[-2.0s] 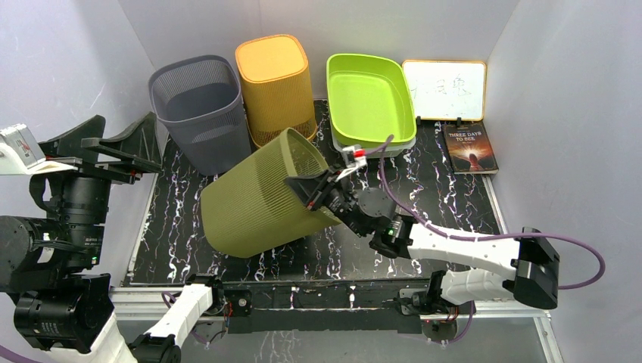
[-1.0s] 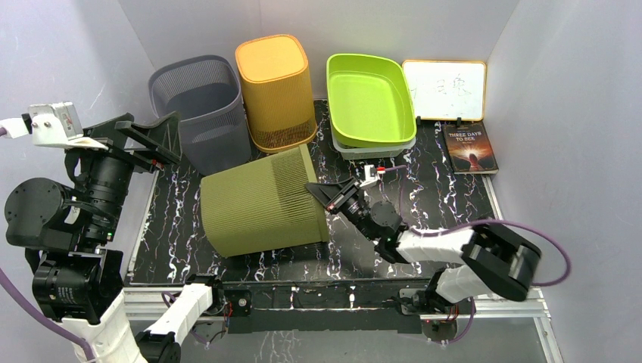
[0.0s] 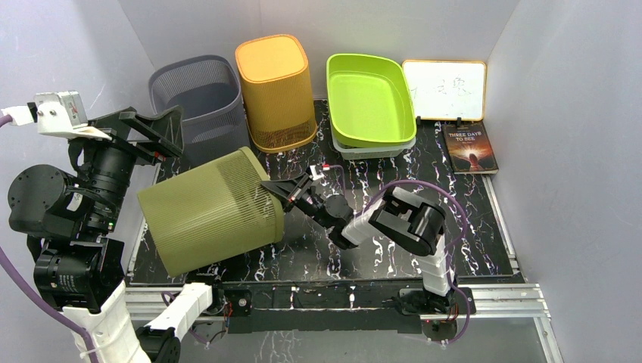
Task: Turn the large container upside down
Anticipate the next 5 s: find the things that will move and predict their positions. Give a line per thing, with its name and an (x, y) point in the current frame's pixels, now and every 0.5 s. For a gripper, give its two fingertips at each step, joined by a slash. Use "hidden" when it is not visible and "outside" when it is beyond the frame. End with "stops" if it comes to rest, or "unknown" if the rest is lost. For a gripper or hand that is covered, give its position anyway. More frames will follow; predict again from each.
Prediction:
olive green bin: (213, 212) (248, 191) (269, 191) (290, 195) stops
gray bin: (202, 113) (202, 113) (202, 113) (202, 113) (202, 113) (202, 113) (202, 113) (202, 113) (187, 118) (171, 133) (174, 135)
robot's left gripper: (134, 107)/(179, 103) (135, 107)/(180, 104) (141, 111)/(185, 108) (147, 114)/(189, 110) (159, 117)/(200, 115) (190, 114)/(226, 117) (198, 101)/(231, 110) (214, 104)/(242, 117) (216, 109)/(233, 116) (213, 117)/(213, 117) (199, 132)/(217, 136)
robot's right gripper: (262, 182)/(261, 183) (313, 182)/(312, 184) (329, 191)/(329, 196) (341, 197)/(342, 206) (351, 178)/(355, 187) (372, 150)/(395, 164) (382, 167)/(408, 179) (384, 176)/(410, 187) stops

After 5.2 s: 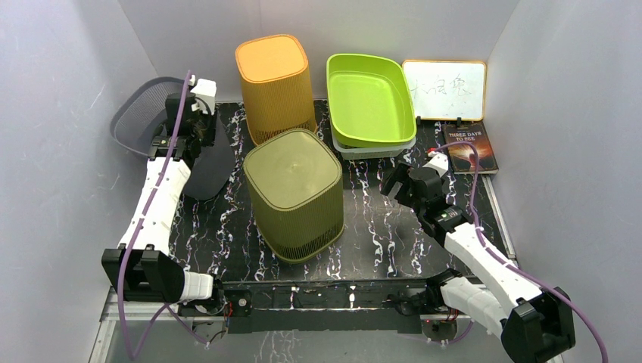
olive green bin: (294, 194) (294, 194) (295, 193) (297, 193) (297, 193) (297, 193) (297, 193) (296, 192) (290, 187) (271, 175) (242, 163)
gray bin: (175, 136) (184, 152) (203, 169) (203, 172) (203, 172) (203, 172) (193, 168) (180, 170) (165, 175) (131, 161) (90, 126)
robot's left gripper: (198, 130)/(207, 132) (186, 114)/(195, 114) (174, 103)/(175, 103) (186, 115)/(212, 115) (231, 119)/(248, 118) (228, 127)/(249, 126) (235, 137)/(241, 137) (219, 147)/(220, 147) (195, 145)/(196, 145) (157, 114)/(158, 114) (133, 89)/(135, 88)
robot's right gripper: (385, 181)/(411, 191) (380, 200)/(402, 204) (358, 221)/(378, 222) (340, 226)/(361, 226) (341, 223)/(363, 224) (342, 223)/(364, 223) (341, 225)/(363, 225) (334, 233)/(355, 231) (322, 232)/(345, 229) (303, 225)/(327, 220) (273, 217)/(296, 211)

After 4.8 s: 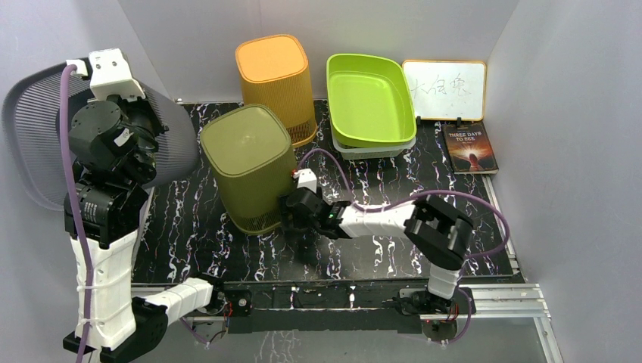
olive green bin: (249, 166) (228, 156) (210, 144) (204, 129) stops
gray bin: (96, 135) (79, 106) (85, 97) (106, 108) (157, 130) (239, 159) (266, 173) (286, 179) (334, 188) (378, 197) (382, 203)
robot's left gripper: (139, 96)/(141, 96) (107, 69)/(109, 69) (102, 68)/(104, 67) (121, 80)/(123, 80) (156, 104)/(157, 104) (222, 136)/(223, 136) (246, 143)/(246, 142) (291, 151)/(292, 151) (326, 162)/(327, 162) (353, 164)/(353, 164) (354, 173)/(354, 173)
robot's right gripper: (282, 218)/(305, 212) (260, 214)/(283, 207) (237, 191)/(259, 186) (233, 165)/(253, 163) (271, 154)/(296, 153) (362, 107)/(390, 117) (380, 98)/(409, 109) (384, 98)/(413, 109) (400, 94)/(428, 107) (404, 93)/(432, 106) (405, 93)/(433, 106)

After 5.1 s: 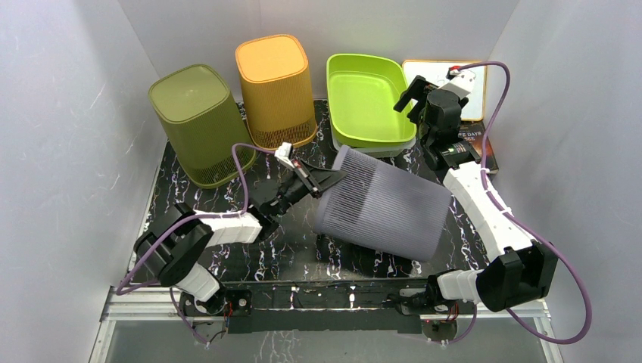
olive green bin: (203, 125) (203, 125) (203, 125) (203, 125) (203, 125) (203, 125) (203, 125) (203, 125) (203, 125) (200, 122) (195, 115)
gray bin: (382, 205) (348, 184) (326, 182) (322, 175) (325, 170) (317, 173) (307, 185) (307, 185) (307, 185) (253, 183) (191, 187)
robot's left gripper: (345, 171)/(345, 171) (302, 162)/(301, 161) (271, 176)/(271, 176) (264, 178)/(262, 175) (265, 190)/(264, 184) (259, 206)/(261, 199) (254, 227)/(261, 216) (227, 170)/(245, 160) (205, 101)/(231, 97) (216, 111)/(240, 109) (216, 114)/(240, 114)
robot's right gripper: (405, 93)/(433, 106) (405, 92)/(432, 105) (403, 96)/(430, 109) (400, 105)/(428, 117) (399, 111)/(426, 122) (397, 118)/(424, 128) (395, 123)/(422, 132) (378, 161)/(405, 167) (357, 206)/(384, 207) (299, 201)/(324, 196) (237, 194)/(260, 187)

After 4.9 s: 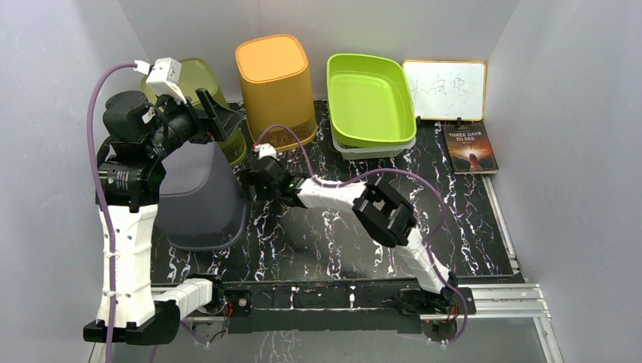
gray bin: (194, 187) (181, 189) stops
lime green tub: (370, 100) (370, 100) (370, 100) (371, 100) (372, 99) (388, 96) (357, 108) (311, 161) (282, 187) (283, 191) (298, 188)
robot's left gripper: (216, 114)/(240, 114) (219, 123)/(243, 123) (221, 129)/(248, 130) (225, 134)/(251, 133) (226, 142)/(252, 142) (226, 146)/(252, 146) (215, 140)/(243, 139) (202, 128)/(234, 128) (203, 128)/(233, 127) (204, 130)/(234, 129) (208, 136)/(238, 135)
robot's right gripper: (243, 195)/(266, 188) (259, 198)/(283, 190) (309, 148)/(338, 143) (321, 130)/(350, 124) (335, 128)/(351, 125) (338, 124)/(341, 124) (335, 102)/(338, 101) (297, 171)/(300, 170) (284, 198)/(285, 197) (309, 203)/(310, 203) (326, 205)/(327, 206)

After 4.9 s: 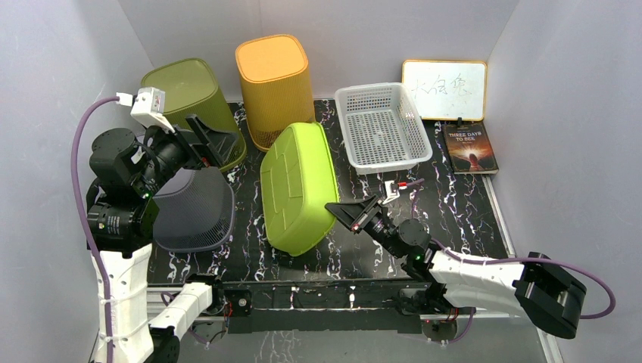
lime green tub: (299, 188) (292, 190) (290, 200) (289, 201) stops
white perforated basket: (382, 127) (382, 127) (382, 127) (382, 127) (382, 127) (382, 127) (374, 115) (364, 100) (359, 99) (368, 138) (368, 148)
robot's left gripper: (206, 134)/(236, 133) (212, 140)/(240, 138) (214, 142)/(242, 140) (216, 146)/(244, 143) (219, 146)/(246, 144) (221, 150)/(247, 147) stops
robot's right gripper: (326, 205)/(327, 206) (320, 215)/(322, 217) (322, 240)/(325, 242) (320, 203)/(343, 206) (334, 143)/(358, 142) (341, 151)/(359, 148) (351, 155)/(355, 154) (348, 133)/(353, 133) (364, 112)/(367, 114) (388, 144)/(390, 146) (394, 156)/(394, 159)

